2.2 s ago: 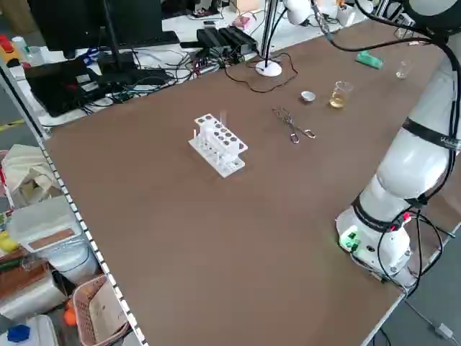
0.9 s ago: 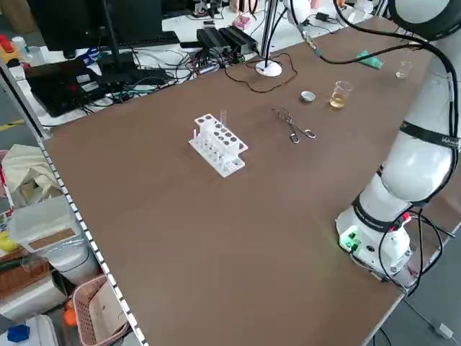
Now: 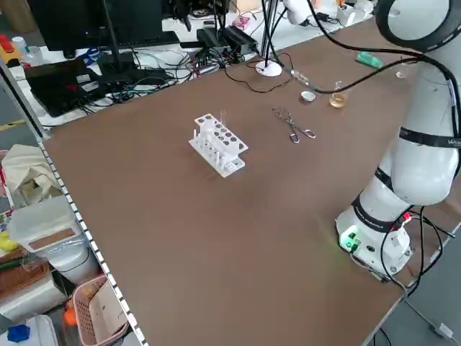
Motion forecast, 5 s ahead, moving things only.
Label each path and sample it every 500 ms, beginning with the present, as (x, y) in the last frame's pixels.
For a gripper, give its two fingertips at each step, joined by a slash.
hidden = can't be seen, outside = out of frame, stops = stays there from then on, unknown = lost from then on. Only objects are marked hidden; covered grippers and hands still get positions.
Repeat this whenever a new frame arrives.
left gripper: (189, 30)/(216, 26) (192, 45)/(213, 51) (196, 61)/(212, 74) (203, 80)/(219, 93) (210, 99)/(226, 112) (214, 108)/(230, 122) (215, 111)/(231, 125) (216, 112)/(231, 126) (217, 114)/(232, 127) (219, 115)/(230, 125) (221, 116)/(228, 123)
right gripper: outside outside outside outside (406, 61)/(424, 67) (401, 63)/(419, 69) (398, 66)/(416, 72) (396, 68)/(414, 74) (394, 71)/(412, 76) stops

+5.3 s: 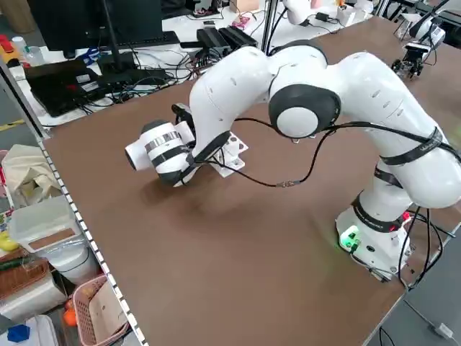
left gripper: (222, 117)/(227, 121) (222, 111)/(227, 115) (222, 105)/(227, 109) (222, 100)/(227, 105) (223, 98)/(228, 102) (223, 99)/(228, 104) (223, 99)/(228, 104) (223, 95)/(228, 100) (225, 91)/(231, 95) (236, 84)/(242, 88) (247, 76)/(253, 80)
right gripper: (393, 72)/(411, 78) (395, 71)/(409, 77) (396, 70)/(408, 76) (396, 70)/(408, 76) (396, 70)/(408, 76) (396, 70)/(407, 76) (395, 69)/(407, 75) (393, 66)/(405, 72) (391, 64)/(402, 70) (386, 66)/(398, 71) (381, 68)/(393, 73)

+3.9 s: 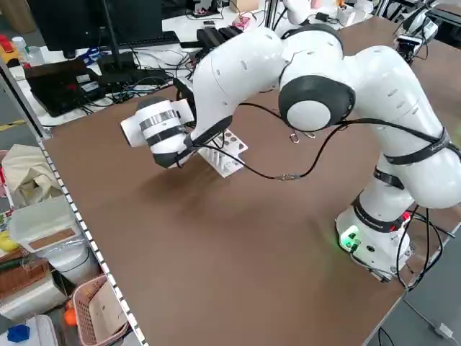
clear glass test tube: hidden hidden hidden (254, 81) (276, 74) (295, 74) (308, 76) (315, 78) (321, 80) (326, 81) (330, 81)
small clear glass beaker: hidden hidden hidden hidden (375, 79) (371, 82) (368, 85) stops
left gripper: (223, 92)/(228, 97) (234, 85)/(239, 89) (245, 78)/(250, 82) (256, 71)/(261, 74) (280, 64)/(285, 68) (299, 64)/(305, 68) (313, 67)/(318, 70) (320, 70)/(325, 73) (327, 73)/(332, 76) (331, 75)/(336, 78) (333, 76)/(338, 80)
right gripper: (392, 63)/(403, 69) (387, 65)/(399, 71) (382, 67)/(394, 73) (377, 69)/(390, 74) (370, 78)/(383, 82) (365, 82)/(378, 86) (362, 85)/(375, 89) stops

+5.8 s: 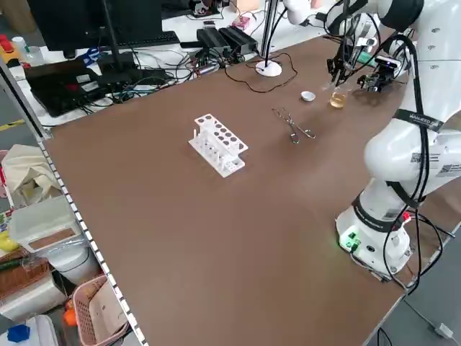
clear glass test tube: (333, 83) (334, 83) (335, 82) (336, 81) (336, 80) (337, 80) (339, 79) (338, 77) (327, 72) (299, 62) (273, 62)
left gripper: (333, 81)/(337, 85) (333, 80)/(337, 85) (333, 79)/(337, 85) (335, 78)/(338, 84) (335, 78)/(339, 84) (336, 78)/(339, 84) (338, 77)/(341, 84) (336, 76)/(339, 82) (325, 70)/(328, 77) (299, 59)/(303, 65) (274, 56)/(279, 61)

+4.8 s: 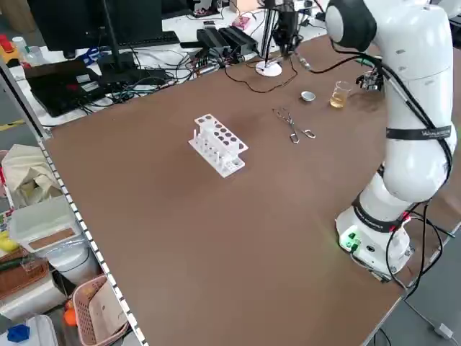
clear glass test tube: (282, 56) (259, 69) (236, 83) hidden hidden hidden hidden hidden hidden hidden hidden
small clear glass beaker: (365, 85) hidden hidden hidden hidden hidden hidden (358, 80) stops
left gripper: (283, 52)/(287, 57) (261, 62)/(266, 67) (239, 72)/(244, 76) (229, 78)/(235, 82) (228, 80)/(234, 84) (226, 83)/(232, 87) (224, 86)/(230, 90) (222, 90)/(228, 95) (221, 94)/(227, 99) (221, 96)/(227, 100) (222, 100)/(228, 104)
right gripper: (359, 85)/(372, 89) (358, 84)/(370, 89) (357, 83)/(369, 89) (356, 81)/(367, 89) (355, 80)/(364, 89) (354, 79)/(362, 89) (353, 78)/(361, 89) (353, 77)/(359, 88) (352, 75)/(358, 88) stops

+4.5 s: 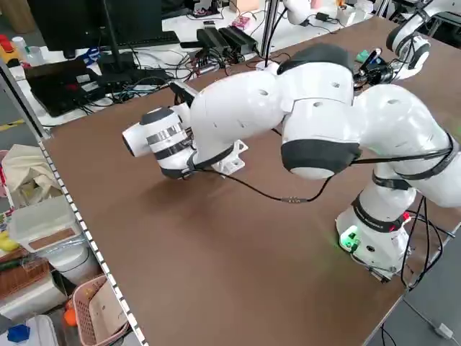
left gripper: (221, 96)/(227, 100) (222, 100)/(228, 104) (223, 104)/(228, 108) (222, 107)/(228, 111) (222, 110)/(227, 114) (222, 111)/(227, 115) (222, 112)/(227, 116) (225, 114)/(230, 118) stops
right gripper: (352, 74)/(357, 88) (352, 73)/(355, 88) (352, 72)/(353, 88) (351, 70)/(353, 87) (351, 69)/(352, 86) (351, 68)/(352, 85) (351, 67)/(352, 84) (351, 65)/(352, 84) stops

